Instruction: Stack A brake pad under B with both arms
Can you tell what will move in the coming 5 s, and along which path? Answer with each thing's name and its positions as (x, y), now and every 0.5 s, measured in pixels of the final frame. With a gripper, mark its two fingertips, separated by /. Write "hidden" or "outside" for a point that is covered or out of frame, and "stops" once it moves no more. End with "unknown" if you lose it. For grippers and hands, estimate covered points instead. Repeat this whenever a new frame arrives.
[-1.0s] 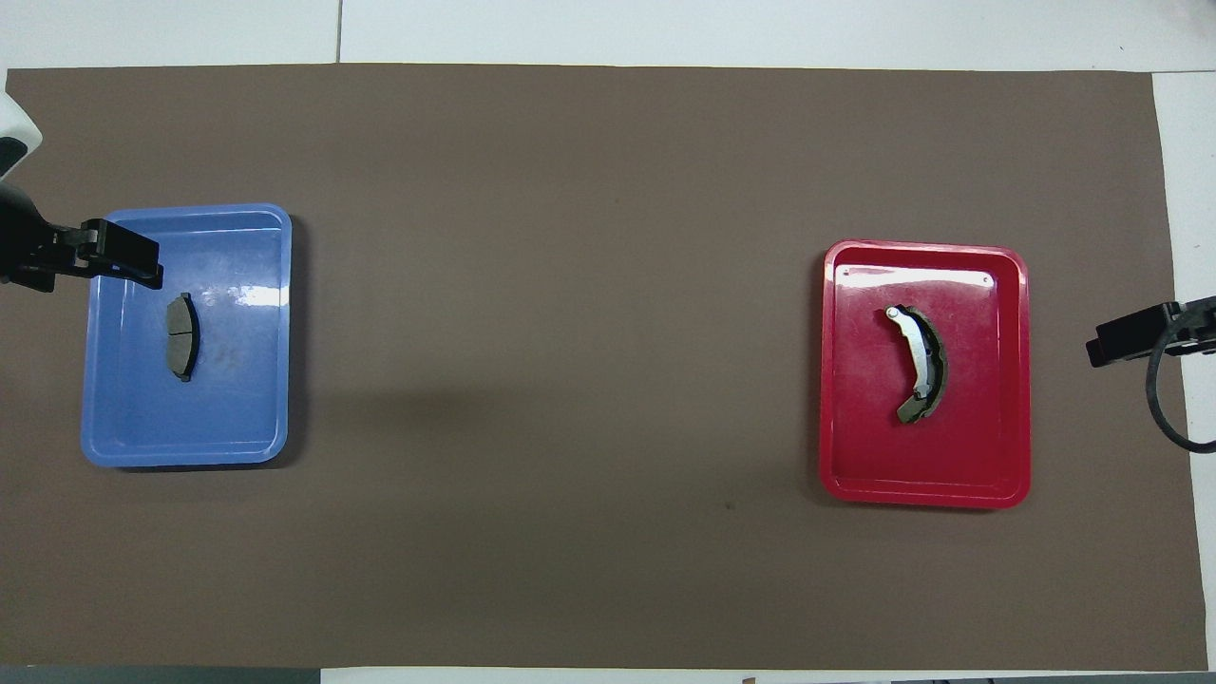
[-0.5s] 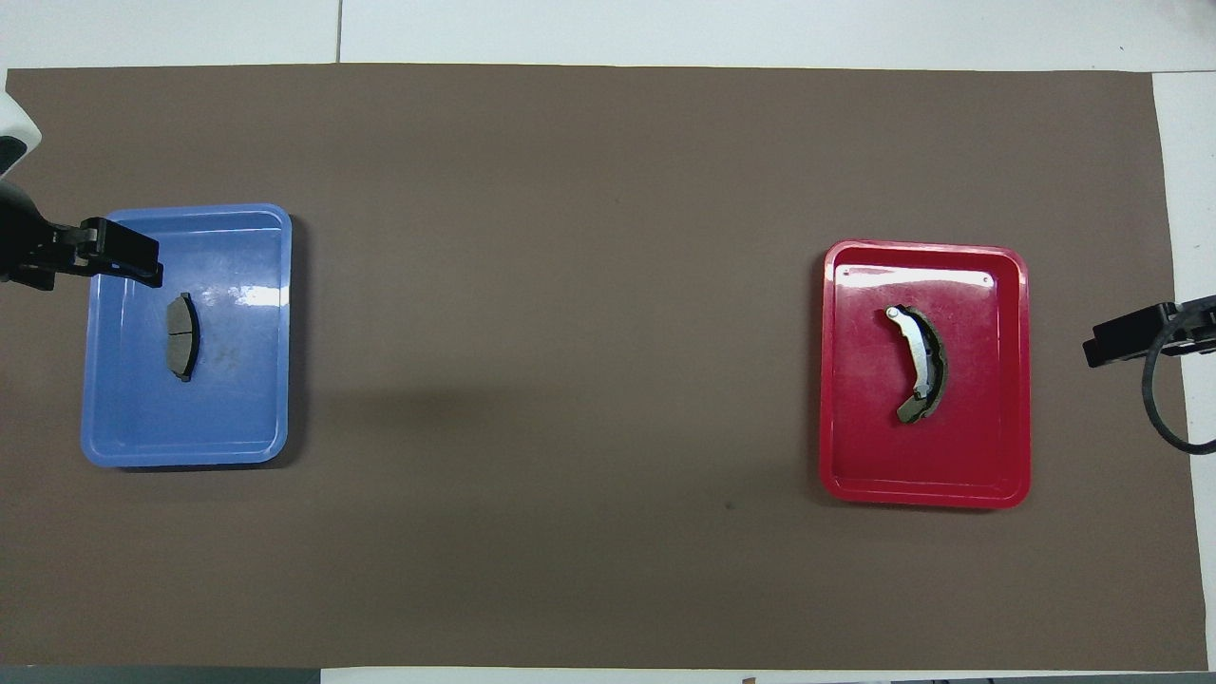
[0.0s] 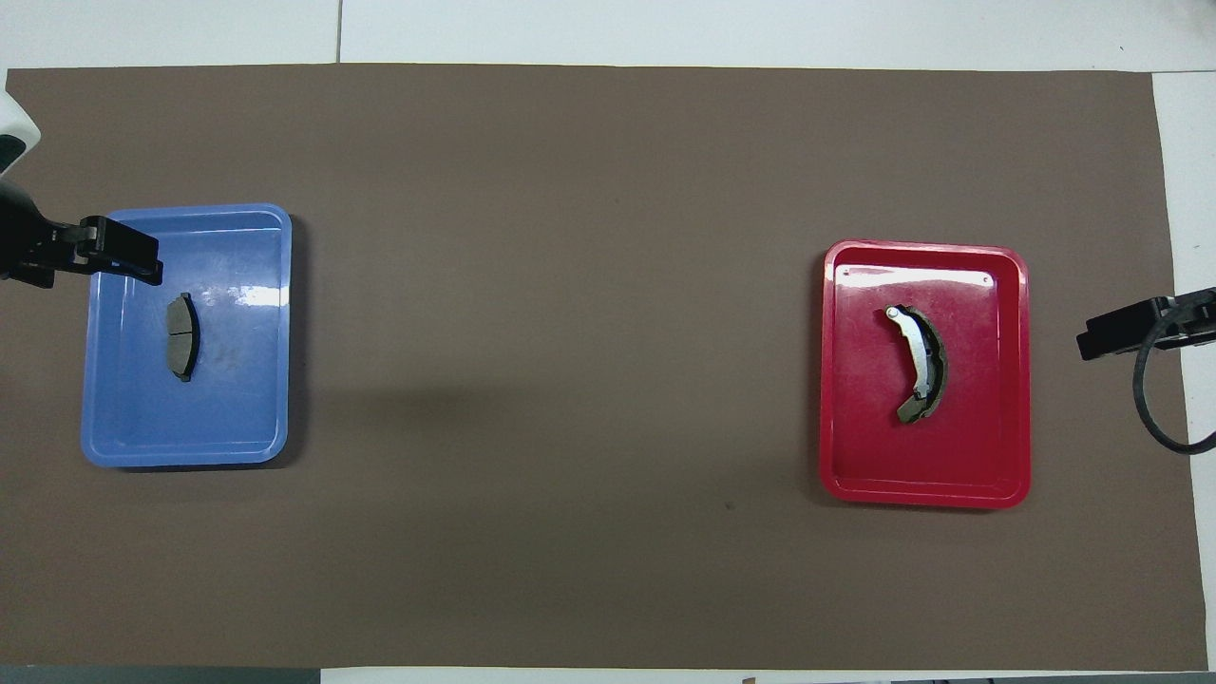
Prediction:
small dark grey brake pad: (182, 336) (182, 336) (182, 336) (182, 336) (182, 336) (182, 336) (179, 336) (185, 313) (308, 300) (479, 328) (539, 359)
curved brake shoe with white rib: (920, 363) (920, 363) (920, 363) (920, 363) (920, 363) (920, 363) (920, 363) (936, 340) (968, 320) (971, 313) (973, 310)
robot's left gripper: (144, 269)/(41, 273) (149, 255)/(49, 256) (128, 269)/(40, 266) (165, 284)/(92, 283) (194, 319)/(132, 320) (193, 333)/(155, 334) (186, 332)/(156, 333) (187, 309)/(159, 311) (311, 288)/(282, 291) (504, 322)/(477, 326) (559, 355)/(532, 357)
robot's right gripper: (1195, 331)/(1092, 345) (1126, 311)/(1031, 327) (1015, 307)/(939, 320) (969, 339)/(902, 351) (957, 355)/(895, 366) (952, 360)/(898, 369) (937, 363)/(909, 368) (953, 342)/(923, 347) (995, 322)/(961, 329) stops

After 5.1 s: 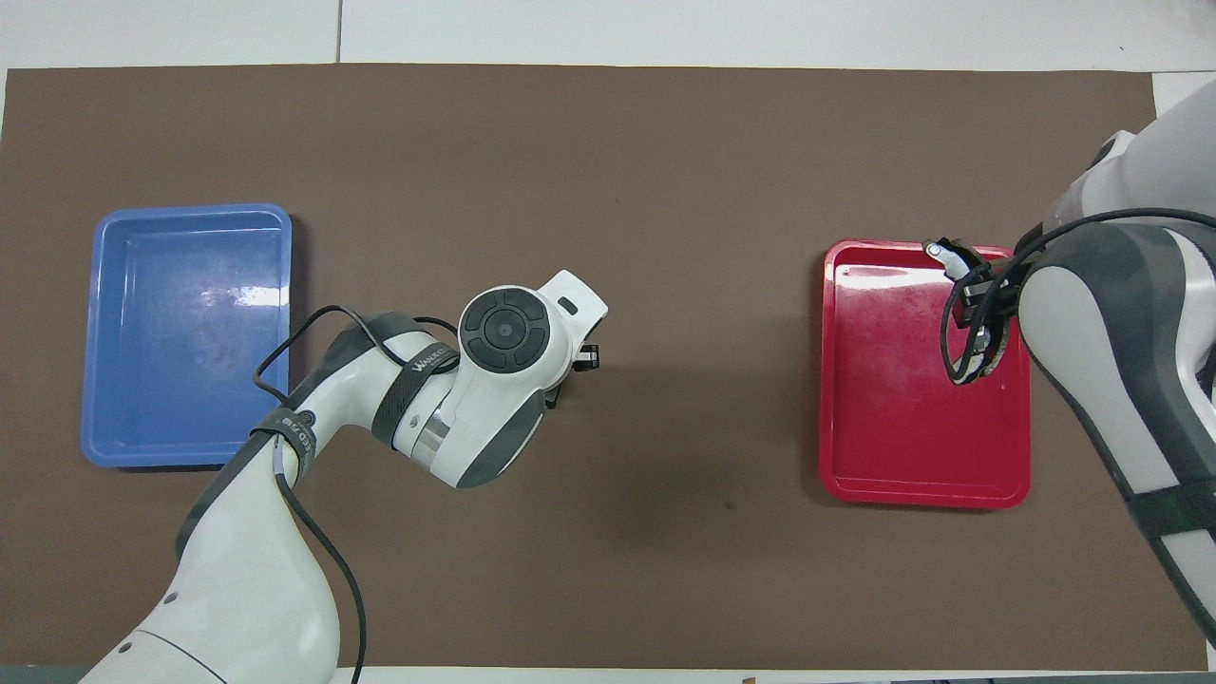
curved brake shoe with white rib: (973, 310) (954, 302) (756, 317) hidden hidden (549, 363) stops
robot's left gripper: (560, 357)/(531, 359) (568, 341)/(502, 347) (430, 311)/(354, 319) (227, 311)/(141, 315) (119, 303)/(20, 307) (108, 287)/(7, 290) (154, 295)/(55, 296) (171, 294)/(73, 296) (170, 294)/(71, 296) (161, 294)/(62, 297) (161, 294)/(62, 297)
robot's right gripper: (997, 311)/(961, 317) (974, 302)/(939, 308) (779, 318)/(745, 323) (584, 355)/(553, 358) (571, 358)/(541, 362) (574, 361)/(545, 365) (579, 364)/(523, 374) (721, 293)/(641, 293) (1096, 312)/(997, 305) outside/(1186, 363) outside/(1167, 356)

